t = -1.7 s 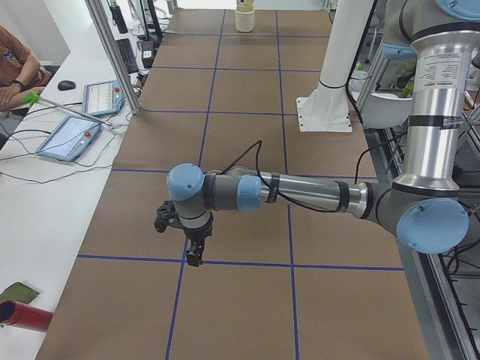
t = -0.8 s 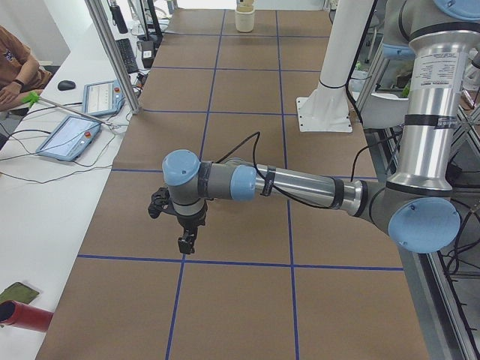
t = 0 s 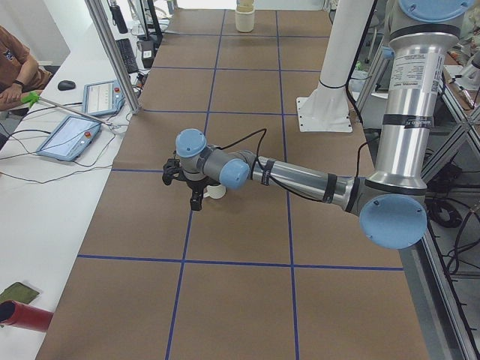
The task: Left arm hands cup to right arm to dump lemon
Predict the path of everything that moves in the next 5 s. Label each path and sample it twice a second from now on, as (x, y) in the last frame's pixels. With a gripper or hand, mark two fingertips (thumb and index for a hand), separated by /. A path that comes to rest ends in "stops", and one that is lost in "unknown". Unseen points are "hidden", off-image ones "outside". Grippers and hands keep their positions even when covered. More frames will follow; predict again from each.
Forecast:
white cup with handle: (215, 191) (215, 191) (215, 191) (215, 191) (213, 188) (209, 182) (202, 160) (194, 131) (197, 117) (197, 100) (197, 90)
robot's left gripper: (198, 208)/(203, 187) (209, 198)/(210, 179) (211, 196)/(213, 177) (218, 198)/(219, 181) (215, 194)/(215, 190) (207, 183)/(207, 182) (201, 154)/(201, 153) (196, 132)/(196, 131) (199, 118)/(199, 117) (201, 99)/(200, 98) (201, 87)/(201, 87)
robot's right gripper: (242, 1)/outside (241, 1)/outside (241, 1)/outside (241, 0)/outside outside outside outside (218, 15)/(210, 9) (207, 26)/(199, 21) (207, 40)/(199, 35) (220, 55)/(211, 50)

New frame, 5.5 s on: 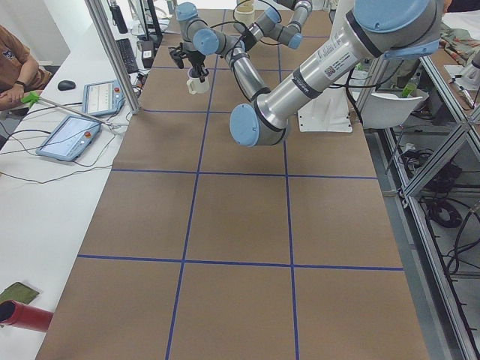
white cup with handle: (199, 83) (197, 82) (204, 78) (210, 75) (215, 73) (220, 71) (224, 70) (225, 67) stops
robot's left gripper: (203, 82)/(203, 82) (202, 81)/(201, 81) (207, 77)/(207, 77) (213, 74)/(212, 74) (217, 72)/(217, 72) (223, 70)/(223, 70) (227, 68)/(227, 68) (230, 66)/(230, 65) stops

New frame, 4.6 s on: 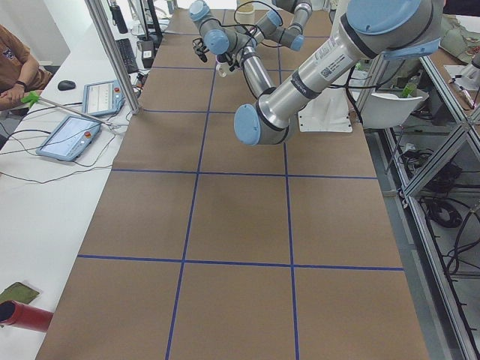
white cup with handle: (226, 66) (226, 66) hidden hidden hidden hidden hidden hidden hidden (243, 2) (243, 2)
robot's left gripper: (232, 65)/(231, 65) (232, 66)/(230, 63) (234, 67)/(227, 56) (224, 69)/(215, 56) (218, 73)/(209, 60) (217, 74)/(208, 61) (215, 73)/(206, 60) (211, 73)/(201, 60) (209, 73)/(200, 60) (208, 73)/(198, 59) (206, 72)/(196, 58)
robot's right gripper: (230, 71)/(221, 60) (229, 71)/(221, 61) (228, 71)/(220, 61) (216, 62)/(210, 52) (202, 40)/(199, 28) (206, 19)/(205, 7) (220, 3)/outside outside outside outside outside

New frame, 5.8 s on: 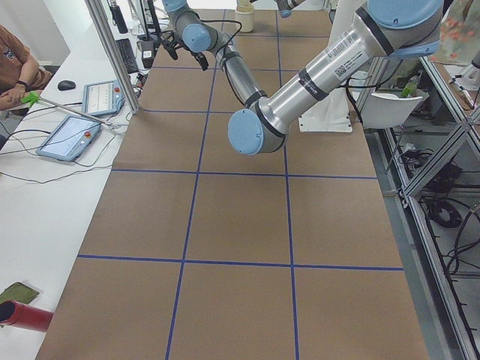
human hand on the left: (14, 94)/(20, 99) (14, 94)/(20, 99) (14, 94)/(20, 99) (14, 94)/(20, 99) (15, 94)/(21, 99) (17, 94)/(22, 99) (24, 93)/(29, 99) (27, 93)/(32, 99) stops
human hand on the right: (5, 93)/(11, 102) (5, 93)/(11, 102) (5, 93)/(11, 102) (5, 93)/(11, 102) (5, 93)/(12, 102) (7, 93)/(14, 102) (14, 93)/(18, 100) (17, 93)/(20, 99) stops

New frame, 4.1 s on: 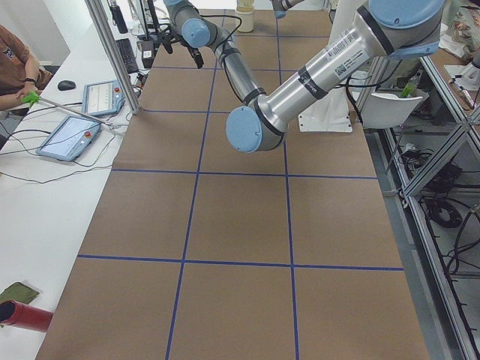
robot's left gripper: (200, 68)/(192, 52) (201, 69)/(193, 53) (201, 70)/(193, 54) (201, 70)/(193, 55) (201, 70)/(193, 55) (201, 71)/(193, 55) (197, 71)/(190, 56) (192, 75)/(186, 59) stops
robot's right gripper: outside outside outside outside outside outside outside outside (184, 17)/(182, 9) (195, 41)/(191, 29) (211, 56)/(206, 43)

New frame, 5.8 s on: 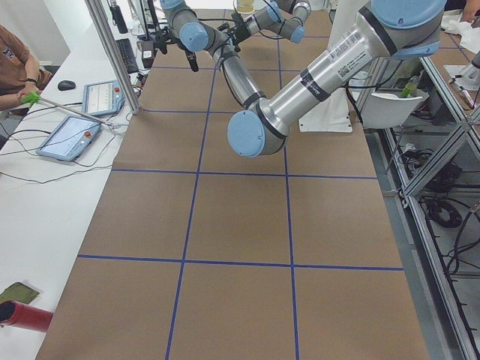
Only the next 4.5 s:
robot's left gripper: (199, 69)/(195, 52) (211, 65)/(207, 47) (217, 61)/(214, 43) (216, 59)/(214, 43) (217, 57)/(216, 45) (218, 55)/(218, 46) (219, 55)/(218, 48) (219, 54)/(219, 49) stops

